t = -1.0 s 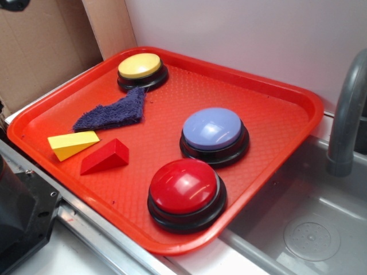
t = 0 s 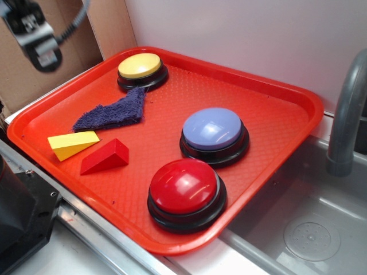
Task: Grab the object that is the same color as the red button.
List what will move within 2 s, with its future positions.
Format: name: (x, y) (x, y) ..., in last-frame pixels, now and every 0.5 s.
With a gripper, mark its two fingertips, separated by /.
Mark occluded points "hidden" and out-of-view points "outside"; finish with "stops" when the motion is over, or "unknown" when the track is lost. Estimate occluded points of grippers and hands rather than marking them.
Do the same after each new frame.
robot's right gripper: (32, 38)/(53, 58) (76, 91)/(81, 121) (98, 121)/(102, 153) (106, 138)/(111, 170) (109, 145)/(114, 168)

